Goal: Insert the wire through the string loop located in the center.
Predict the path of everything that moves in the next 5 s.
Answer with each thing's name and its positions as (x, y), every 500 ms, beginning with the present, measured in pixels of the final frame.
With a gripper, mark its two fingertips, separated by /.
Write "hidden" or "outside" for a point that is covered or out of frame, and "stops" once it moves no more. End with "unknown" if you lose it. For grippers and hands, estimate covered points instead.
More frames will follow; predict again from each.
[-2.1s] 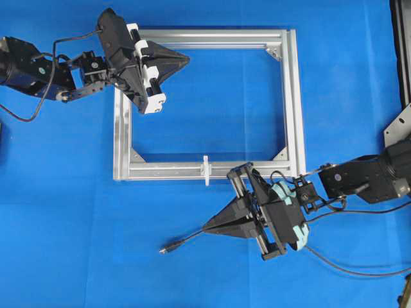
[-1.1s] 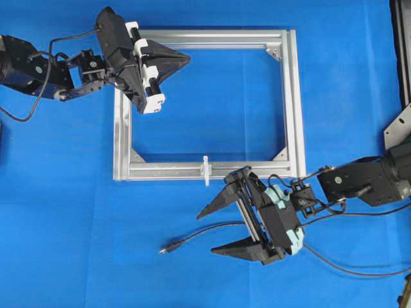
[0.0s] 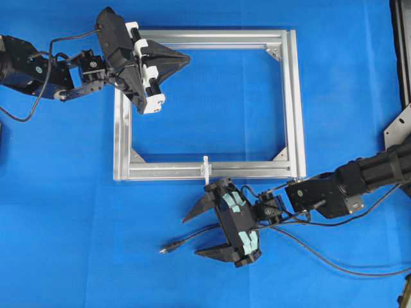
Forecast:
black wire with plug: (291, 237) (289, 237) (288, 236) (288, 234) (288, 232) (288, 233) (288, 233) (290, 232) (300, 225) (314, 214) (327, 202)
robot's right gripper: (195, 256)/(184, 220) (189, 237)/(189, 236) (190, 237)/(190, 236) (191, 236)/(191, 234) (193, 239)/(192, 237) (193, 239)/(192, 237) (193, 239)/(193, 238) (193, 239)/(193, 238) (221, 230)/(220, 228) (258, 213)/(258, 212) (258, 205)/(258, 203)

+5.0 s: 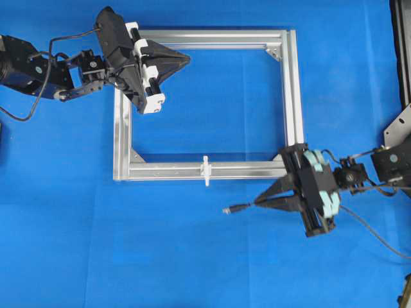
black wire with plug: (328, 202) (324, 178) (324, 176) (324, 176) (324, 176) (324, 176) (311, 180) (295, 184) stops
robot's left gripper: (187, 62)/(188, 65) (187, 63)/(188, 66) (187, 63)/(188, 65) (187, 63)/(188, 65) (187, 63)/(188, 65) (187, 63)/(188, 65) (187, 63)/(188, 66) (187, 63)/(188, 66) (191, 95)/(192, 98) (190, 166)/(189, 169) (189, 167)/(188, 173)
robot's right gripper: (258, 204)/(258, 203) (252, 168)/(251, 167) (250, 167)/(250, 166) (250, 167)/(250, 166) (250, 167)/(250, 166) (250, 167)/(250, 166) (226, 170)/(226, 169) (210, 172)/(210, 171) stops

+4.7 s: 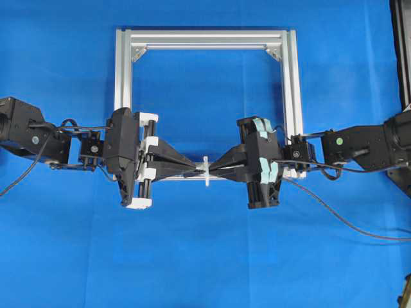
robot's left gripper: (190, 168)/(189, 171) (192, 155)/(189, 186) (191, 149)/(188, 192) (187, 150)/(186, 189) (188, 149)/(188, 189) (188, 150)/(188, 189) (188, 150)/(188, 189) (186, 163)/(186, 177) (186, 168)/(186, 173) (186, 167)/(186, 172) (181, 167)/(181, 172)
robot's right gripper: (210, 172)/(210, 171) (210, 172)/(210, 171) (210, 172)/(210, 171) (210, 172)/(210, 171) (210, 172)/(210, 171) (210, 172)/(210, 171) (210, 172)/(210, 171) (210, 172)/(210, 171) (210, 171)/(210, 170) (211, 186)/(209, 157) (211, 194)/(209, 151)

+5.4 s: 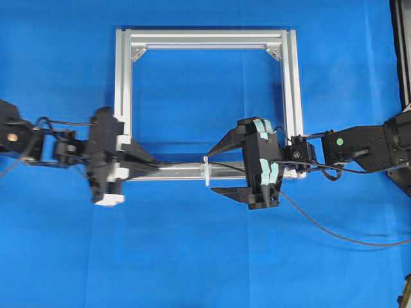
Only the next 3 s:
black wire with plug: (283, 194) (251, 198) (244, 203) (247, 205) stops
robot's left gripper: (152, 165)/(152, 171) (106, 160)/(106, 165) (93, 159)/(93, 165) (93, 160)/(92, 167) (93, 145)/(89, 184) (98, 144)/(92, 185) (95, 142)/(89, 184)
robot's right gripper: (212, 195)/(209, 152) (212, 195)/(209, 152) (212, 195)/(209, 152) (212, 195)/(209, 152) (212, 195)/(209, 152) (217, 193)/(214, 148) (223, 190)/(220, 143)

